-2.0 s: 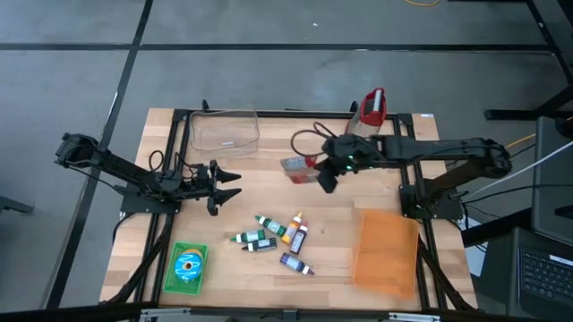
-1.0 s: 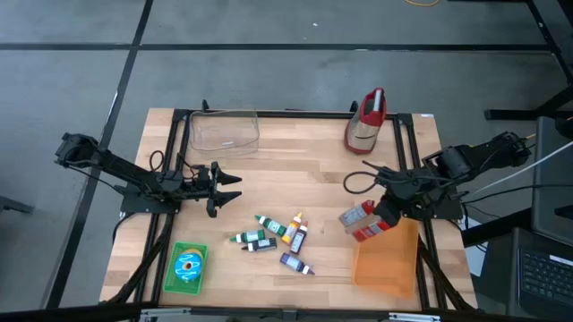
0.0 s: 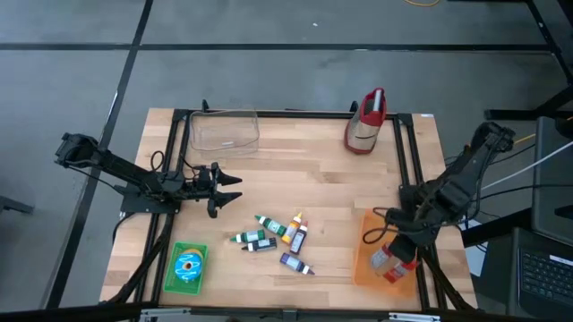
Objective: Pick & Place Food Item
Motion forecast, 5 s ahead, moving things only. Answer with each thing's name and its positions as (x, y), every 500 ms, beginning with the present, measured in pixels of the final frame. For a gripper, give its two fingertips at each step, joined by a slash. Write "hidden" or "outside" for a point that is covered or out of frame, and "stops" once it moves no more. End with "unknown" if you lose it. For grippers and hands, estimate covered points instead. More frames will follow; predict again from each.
clear box with red label: (393, 264) (387, 270) (380, 268) stops
green food coloring bottle: (272, 225) (272, 225) (272, 225) (272, 225) (272, 225) (272, 225) (272, 225) (272, 225) (272, 224) (270, 214) (249, 185)
robot's left gripper: (243, 181)/(243, 193) (243, 181)/(243, 193) (243, 181)/(243, 194) (247, 190)/(247, 204) (254, 195)/(252, 209) (265, 206)/(261, 219) (267, 211)/(262, 224) (265, 214)/(261, 225) (265, 216)/(262, 224) (265, 212)/(263, 218) (240, 176)/(239, 182)
robot's right gripper: (395, 255)/(395, 255) (397, 254)/(399, 252) (387, 247)/(394, 240) (355, 213)/(360, 204) (344, 202)/(351, 191) (331, 203)/(341, 194) stops

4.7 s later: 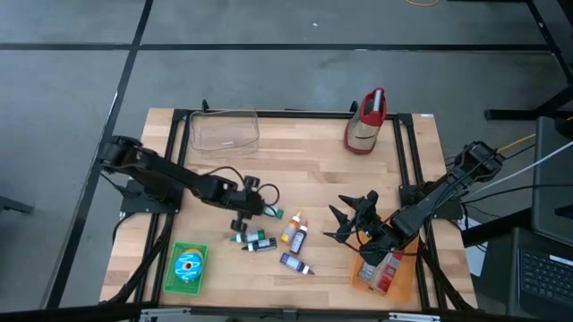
green food coloring bottle: (269, 210) (237, 168) (228, 136) (229, 126) (231, 128) (232, 132) (233, 135) stops
robot's left gripper: (261, 204)/(259, 209) (223, 161)/(223, 167) (203, 126)/(204, 133) (198, 121)/(198, 127) (201, 123)/(200, 128) (202, 125)/(201, 130) (204, 125)/(202, 131) (206, 124)/(203, 131) (229, 116)/(229, 125) (257, 149)/(257, 158) (251, 193)/(252, 202)

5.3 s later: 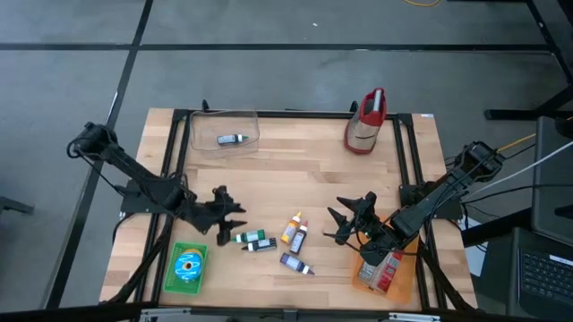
green food coloring bottle: (249, 236) (249, 236) (249, 236) (251, 230) (252, 197) (240, 159) (238, 151) (238, 151) (230, 140) (228, 133) (226, 129)
robot's left gripper: (246, 213)/(247, 223) (244, 231)/(246, 242) (244, 231)/(246, 241) (247, 230)/(248, 237) (250, 194)/(252, 202) (232, 152)/(236, 158) (233, 150)/(236, 157) (233, 151)/(236, 158) (224, 139)/(228, 145) (220, 128)/(225, 133) (226, 130)/(232, 137)
robot's right gripper: (328, 207)/(337, 198) (328, 208)/(337, 199) (328, 208)/(336, 199) (328, 208)/(336, 199) (327, 209)/(336, 200) (327, 208)/(336, 199) (311, 234)/(315, 218) (305, 242)/(305, 225) (303, 230)/(306, 214) stops

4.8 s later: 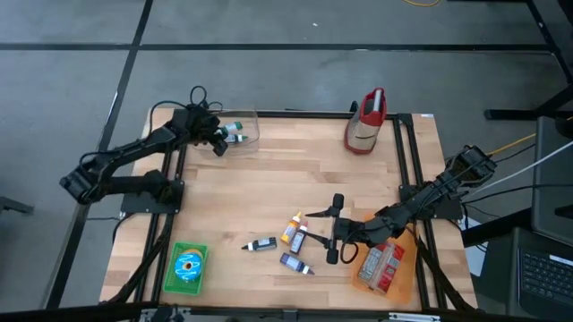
black food coloring bottle: (261, 245) (261, 245) (261, 245) (261, 245) (261, 244) (261, 243) (261, 241) (261, 241) (263, 228) (254, 203) (237, 175)
robot's left gripper: (222, 130)/(227, 136) (238, 132)/(242, 140) (254, 172)/(255, 181) (246, 213)/(247, 223) (250, 238)/(251, 250) (250, 243)/(252, 254) (252, 240)/(254, 251) (253, 241)/(254, 246) (259, 234)/(260, 240) (248, 191)/(249, 197) (232, 173)/(232, 180)

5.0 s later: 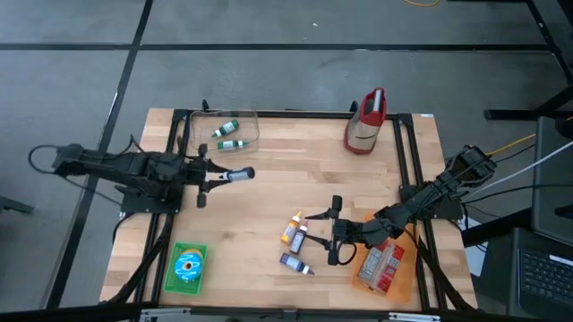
black food coloring bottle: (237, 175) (232, 146) (237, 129) (234, 127) (235, 131) (239, 137) stops
robot's left gripper: (232, 173)/(232, 180) (227, 149)/(228, 155) (231, 134)/(233, 138) (230, 130)/(233, 134) (227, 129)/(233, 135) (249, 138)/(251, 145) (262, 170)/(263, 179) (259, 195)/(260, 206) (274, 218)/(274, 230) (286, 245)/(283, 257) (286, 245)/(283, 257)

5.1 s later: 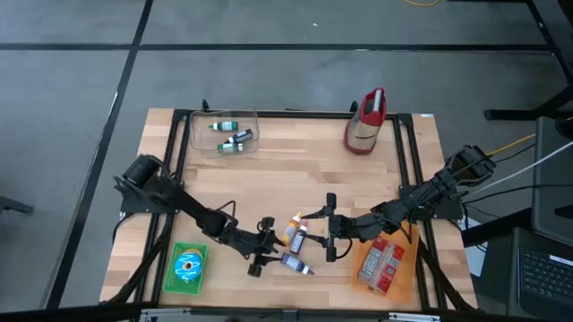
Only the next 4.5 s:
purple food coloring bottle: (295, 264) (295, 264) (295, 264) (294, 261) (292, 258) (271, 219) (244, 170) (231, 143) (226, 131) (223, 126)
robot's left gripper: (286, 247)/(283, 259) (291, 255)/(287, 266) (291, 256)/(287, 267) (292, 259)/(290, 267) (290, 256)/(288, 263) (265, 214)/(265, 222) (237, 169)/(240, 176) (225, 144)/(229, 149) (219, 131)/(223, 136) (218, 130)/(222, 133)

